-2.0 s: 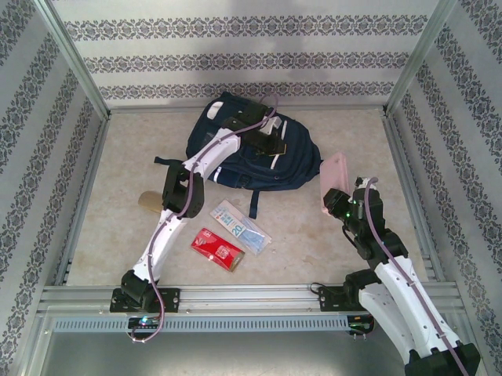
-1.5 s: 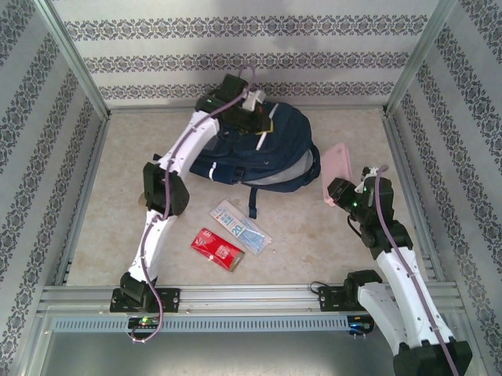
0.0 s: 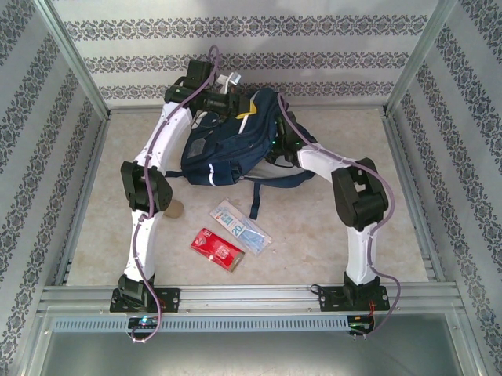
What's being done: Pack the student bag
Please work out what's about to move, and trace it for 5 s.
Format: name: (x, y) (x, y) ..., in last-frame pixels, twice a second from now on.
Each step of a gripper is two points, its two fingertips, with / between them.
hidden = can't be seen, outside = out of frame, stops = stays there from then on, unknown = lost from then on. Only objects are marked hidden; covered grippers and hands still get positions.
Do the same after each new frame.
navy blue backpack: (244, 143) (248, 148) (252, 153) stops
clear and blue ruler set packet: (241, 227) (241, 227) (241, 227) (241, 227) (241, 227) (242, 228) (243, 229) (257, 210) (307, 191) (329, 202) (327, 212)
robot's left gripper: (255, 111)/(255, 111) (258, 116)/(259, 116) (261, 135)/(268, 131) (211, 150)/(228, 142) (216, 221)/(228, 214) (224, 223)/(234, 217) (226, 223)/(235, 217) (224, 200)/(238, 193) (251, 146)/(266, 141) (278, 148)/(290, 145) (286, 153)/(291, 152)
robot's right gripper: (239, 140)/(255, 152) (285, 156)/(304, 169) (298, 178)/(321, 182) (251, 218)/(272, 208) (253, 229)/(270, 228) (252, 228)/(267, 231) (237, 228)/(243, 231) (248, 217)/(249, 217) (312, 190)/(313, 190) (330, 202)/(331, 203) (325, 214)/(327, 214)

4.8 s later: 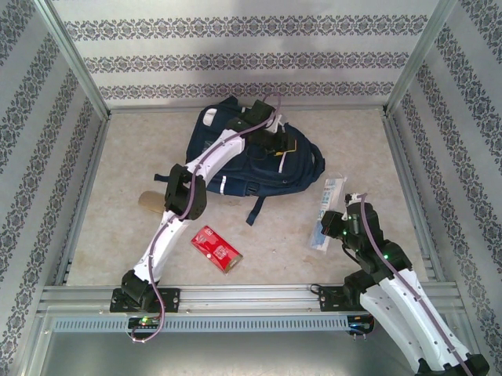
clear and blue ruler set packet: (327, 214) (328, 209) (328, 199) (344, 182) (318, 163) hidden hidden hidden hidden hidden hidden
robot's left gripper: (287, 152)/(294, 149) (284, 153)/(284, 153) (283, 145)/(283, 145) (273, 120)/(273, 120) (274, 117)/(274, 116) (276, 113)/(276, 112) (268, 108)/(268, 108) (262, 105)/(262, 104) (266, 109)/(266, 109) (262, 125)/(269, 119) (217, 188)/(229, 183)
robot's right gripper: (325, 215)/(326, 216) (324, 210)/(326, 210) (321, 205)/(323, 206) (342, 185)/(343, 186) (317, 165)/(318, 165) (280, 145)/(281, 145) (251, 136)/(254, 141) (255, 135)/(267, 148) (286, 160)/(305, 169) (299, 179)/(319, 182) (247, 233)/(263, 226)

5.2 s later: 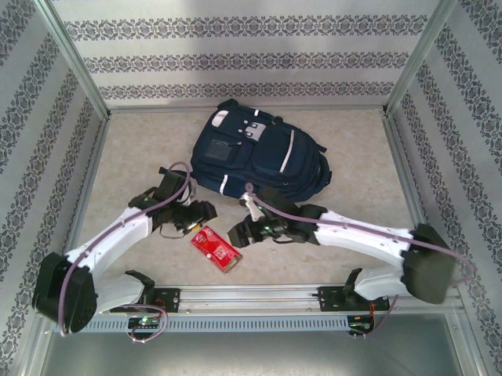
red stationery packet: (217, 249) (215, 249) (213, 248) (217, 247) (220, 245) (221, 245) (222, 244) (223, 239) (252, 202) (324, 171) (351, 187)
robot's left gripper: (203, 224)/(216, 216) (192, 230)/(205, 220) (193, 233)/(205, 223) (193, 234)/(204, 224) (194, 240)/(204, 229) (195, 242)/(203, 232) (195, 243)/(203, 235) (198, 242)/(206, 235) (196, 228)/(207, 220) (236, 160)/(250, 156) (283, 150)/(294, 147)
robot's right gripper: (231, 237)/(247, 230) (230, 258)/(246, 257) (225, 259)/(240, 262) (227, 249)/(240, 255) (239, 214)/(254, 219) (249, 244)/(261, 249) (240, 243)/(248, 247) (235, 240)/(239, 242) (255, 210)/(255, 211) (333, 182)/(334, 183) (351, 198)/(352, 199)

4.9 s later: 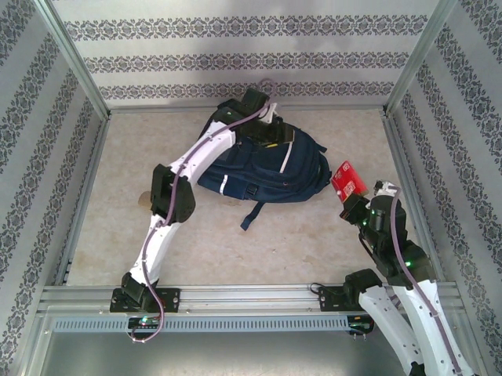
red stationery packet: (351, 186) (351, 190) (349, 190) (352, 188) (344, 182) (332, 173) (320, 165) hidden hidden hidden hidden
robot's left gripper: (279, 143)/(291, 140) (292, 156)/(300, 153) (293, 159)/(295, 158) (294, 152)/(295, 152) (287, 129)/(287, 129) (289, 132)/(289, 132) (278, 121)/(278, 121) (272, 117)/(272, 116) (273, 115)/(273, 115) (272, 113)/(272, 112) (266, 116)/(274, 109)
robot's right gripper: (350, 196)/(351, 197) (350, 201)/(351, 202) (349, 201)/(350, 202) (350, 201)/(352, 202) (344, 194)/(345, 195) (319, 177)/(320, 178) (320, 169)/(320, 169) (316, 162)/(316, 162) (286, 146)/(286, 147) (279, 132)/(288, 148) (335, 152)/(349, 168)

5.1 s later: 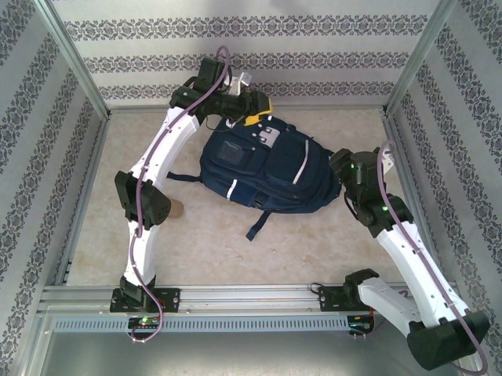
tan glasses case: (161, 204) (161, 204) (161, 204) (163, 202) (167, 197) (173, 197) (187, 213) (186, 214) (191, 214) (220, 208) (274, 199)
robot's left gripper: (261, 117)/(271, 110) (147, 164)/(168, 144) (141, 213)/(156, 190) (150, 214)/(162, 192) (152, 213)/(159, 198) (164, 200)/(170, 184) (177, 217)/(182, 200) (177, 220)/(182, 203) (178, 220)/(182, 203) (180, 205)/(194, 181) (248, 153)/(271, 154)
robot's right gripper: (341, 156)/(355, 172) (308, 170)/(329, 179) (290, 179)/(312, 185) (289, 180)/(312, 186) (287, 180)/(309, 187) (237, 201)/(255, 199) (202, 221)/(218, 213) (186, 220)/(200, 215) (188, 216)/(195, 215) (222, 195)/(229, 194) (328, 171)/(336, 175)

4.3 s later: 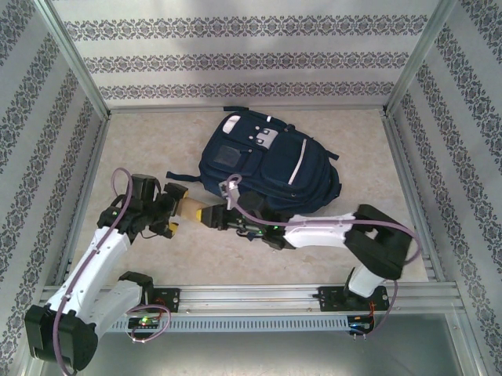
navy blue backpack: (267, 164) (267, 164) (267, 164) (267, 164) (268, 163) (269, 163) (269, 160) (267, 161) (265, 161) (264, 157) (261, 155)
tan glasses case: (198, 212) (253, 203) (307, 193) (361, 183) (359, 186) (357, 189) (351, 189) (329, 178) (315, 172) hidden hidden
robot's left gripper: (178, 223)/(187, 195) (214, 167)/(239, 160) (284, 147)/(301, 150) (292, 161)/(307, 162) (300, 168)/(310, 169) (302, 167)/(302, 167) (281, 133)/(282, 133) (283, 135)/(283, 135) (283, 136)/(283, 136) (281, 127)/(282, 127) (277, 123)/(277, 123)
robot's right gripper: (199, 212)/(206, 211) (288, 168)/(296, 169) (356, 185)/(365, 190) (356, 189)/(366, 193) (349, 192)/(359, 196) (350, 192)/(359, 197) (347, 190)/(356, 195) (320, 178)/(324, 184) (304, 157)/(307, 162) (273, 138)/(278, 148) (273, 134)/(286, 151)

